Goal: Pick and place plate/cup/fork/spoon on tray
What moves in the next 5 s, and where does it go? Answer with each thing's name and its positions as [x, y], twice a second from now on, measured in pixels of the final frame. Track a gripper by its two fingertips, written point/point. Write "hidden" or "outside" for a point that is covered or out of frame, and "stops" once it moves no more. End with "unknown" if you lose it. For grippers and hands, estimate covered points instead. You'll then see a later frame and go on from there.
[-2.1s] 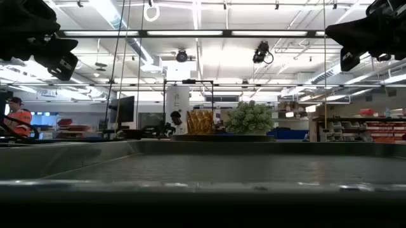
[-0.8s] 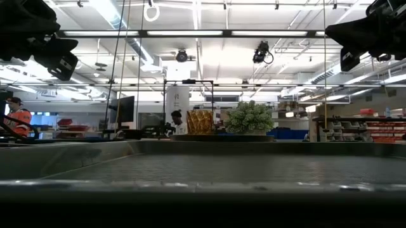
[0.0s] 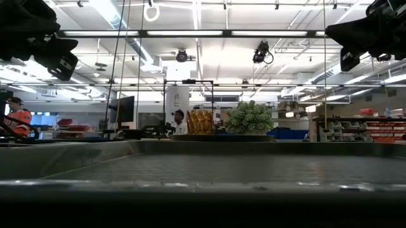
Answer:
robot's left gripper: [75, 42]/[58, 27] [89, 20]/[76, 5] [92, 24]/[82, 9] [97, 16]/[90, 8] outside outside [111, 22]/[108, 14] [125, 52]/[126, 45] [130, 68]/[133, 59] [142, 73]/[146, 65] [146, 86]/[152, 79]
robot's right gripper: [326, 31]/[325, 31] [330, 5]/[329, 6] outside [319, 32]/[319, 32] [307, 43]/[308, 44] [285, 36]/[286, 37] [247, 58]/[247, 58] [220, 73]/[223, 75] [203, 83]/[209, 86] [199, 96]/[208, 97] [205, 106]/[213, 107]

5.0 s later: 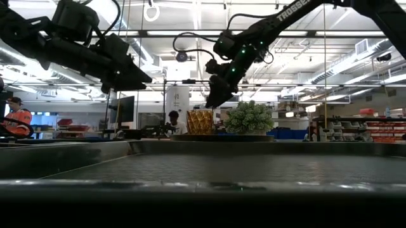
amber faceted cup: [200, 124] [200, 124] [198, 124] [196, 124] [193, 124] [188, 124] stops
robot's left gripper: [146, 86]/[152, 79] [146, 86]/[152, 80] [154, 107]/[160, 104] [165, 117]/[171, 117] [161, 123]/[168, 123] [163, 125]/[168, 128] [169, 123]/[174, 125] [168, 125]/[173, 127] [165, 127]/[171, 129] stops
robot's right gripper: [205, 106]/[213, 107] [206, 115]/[212, 115] [203, 114]/[208, 114] [200, 112]/[206, 112] [197, 122]/[202, 122] [192, 123]/[197, 122] [189, 123]/[194, 123] [185, 125]/[191, 125] [185, 125]/[190, 124] [189, 125]/[194, 123] [197, 118]/[200, 117]

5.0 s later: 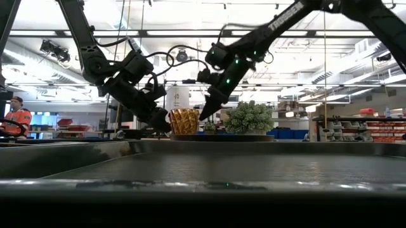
amber faceted cup: [185, 124] [185, 124] [185, 124] [185, 124] [185, 124] [185, 124] [187, 124] [189, 119] [191, 112] [188, 96] [195, 92]
robot's left gripper: [165, 127]/[170, 130] [159, 121]/[163, 123] [148, 99]/[152, 99] [135, 92]/[138, 92] [133, 69]/[136, 67] [132, 57]/[134, 53] [133, 56]/[135, 51] [133, 56]/[135, 51] [131, 59]/[133, 54] [135, 67]/[137, 63] [135, 67]/[137, 63]
robot's right gripper: [198, 118]/[201, 116] [190, 96]/[191, 92] [180, 89]/[182, 87] [190, 106]/[189, 104] [187, 111]/[186, 109] [187, 113]/[186, 112] [186, 113]/[186, 112] [188, 112]/[188, 112] [188, 95]/[188, 95] [186, 77]/[186, 77] [192, 69]/[192, 69]

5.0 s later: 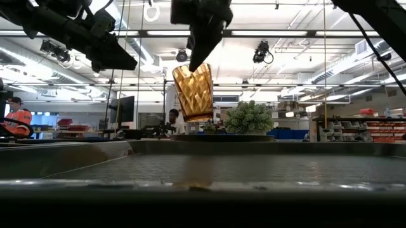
amber faceted cup: [195, 92] [204, 83] [264, 86] [338, 106] [364, 117] [369, 119] [372, 119] stops
robot's left gripper: [135, 67]/[137, 63] [134, 68]/[136, 64] [135, 68]/[136, 64] [134, 68]/[137, 63] [134, 68]/[137, 63] [134, 68]/[137, 63] [134, 68]/[137, 63] [134, 68]/[137, 63] [138, 66]/[137, 62] [150, 88]/[151, 84] [156, 110]/[162, 104]
robot's right gripper: [192, 69]/[192, 69] [203, 55]/[203, 55] [264, 56]/[264, 56] [341, 77]/[341, 77] [365, 88]/[364, 88] [368, 93]/[368, 93] [372, 94]/[370, 95] [365, 87]/[363, 90] [349, 54]/[346, 63] [287, 60]/[290, 65] [272, 97]/[281, 101]

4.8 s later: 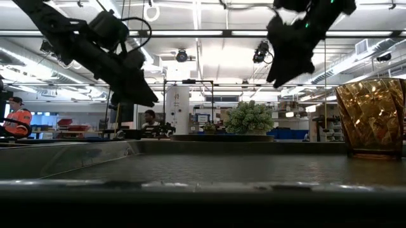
dark round plate: [222, 139] [222, 139] [223, 139] [224, 139] [224, 138] [222, 138] [220, 137] [220, 132] [223, 119] [251, 114] [295, 120]
robot's left gripper: [154, 105]/[157, 100] [163, 110]/[169, 104] [161, 112]/[166, 108] [161, 112]/[166, 108] [161, 112]/[166, 108] [161, 112]/[166, 108] [162, 110]/[165, 105] [159, 94]/[161, 88] [158, 91]/[160, 84] stops
robot's right gripper: [267, 82]/[273, 87] [268, 114]/[279, 118] [264, 140]/[275, 142] [264, 146]/[270, 147] [264, 145]/[268, 146] [261, 143]/[262, 143] [257, 138]/[257, 138] [251, 129]/[251, 129] [246, 124]/[246, 124] [248, 121]/[248, 121] [265, 121]/[265, 121]

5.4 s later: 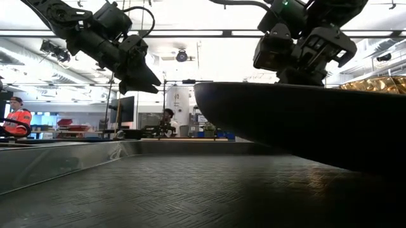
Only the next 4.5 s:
dark round plate: [336, 129] [328, 144] [321, 146] [320, 146] [320, 146] [319, 146] [306, 146] stops
robot's left gripper: [158, 91]/[160, 84] [158, 91]/[159, 84] [155, 96]/[150, 89] [152, 109]/[150, 104] [154, 116]/[154, 113] [152, 118]/[151, 115] [139, 128]/[142, 126] [133, 130]/[140, 130] [139, 138]/[146, 139] [136, 143]/[145, 145]
robot's right gripper: [277, 121]/[277, 121] [275, 122]/[273, 125] [259, 106]/[256, 111] [248, 115]/[247, 117] [232, 127]/[230, 125] [231, 143]/[230, 139] [231, 140]/[230, 136] [232, 107]/[231, 101] [237, 89]/[237, 85] [240, 80]/[240, 78]

